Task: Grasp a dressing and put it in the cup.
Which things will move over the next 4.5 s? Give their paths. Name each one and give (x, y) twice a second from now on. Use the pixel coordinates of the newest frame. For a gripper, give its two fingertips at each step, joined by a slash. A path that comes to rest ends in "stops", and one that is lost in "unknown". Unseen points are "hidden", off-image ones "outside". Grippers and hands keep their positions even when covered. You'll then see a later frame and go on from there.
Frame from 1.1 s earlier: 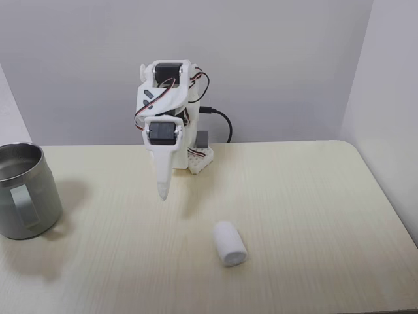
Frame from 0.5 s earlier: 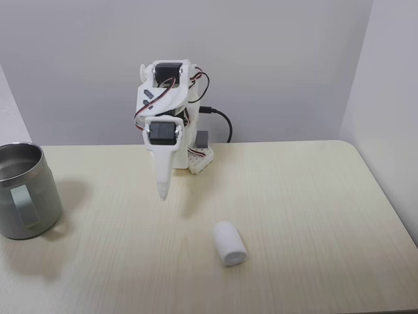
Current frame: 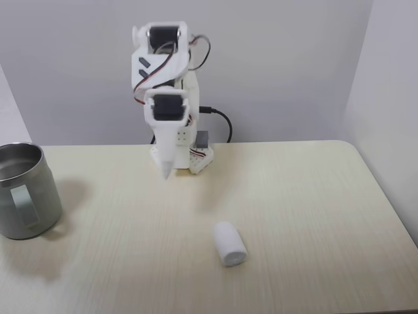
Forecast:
white gauze roll: (230, 243) (231, 244) (232, 244) (231, 239) (218, 198) (164, 114) (73, 99) (25, 132) hidden hidden
white robot gripper: (166, 179)/(166, 174) (197, 205)/(185, 203) (228, 232)/(203, 232) (250, 248)/(218, 250) (229, 209)/(209, 211) (159, 124)/(151, 122) (47, 103)/(66, 100) (13, 132)/(26, 130) (0, 141)/(10, 144) (0, 136)/(11, 148)

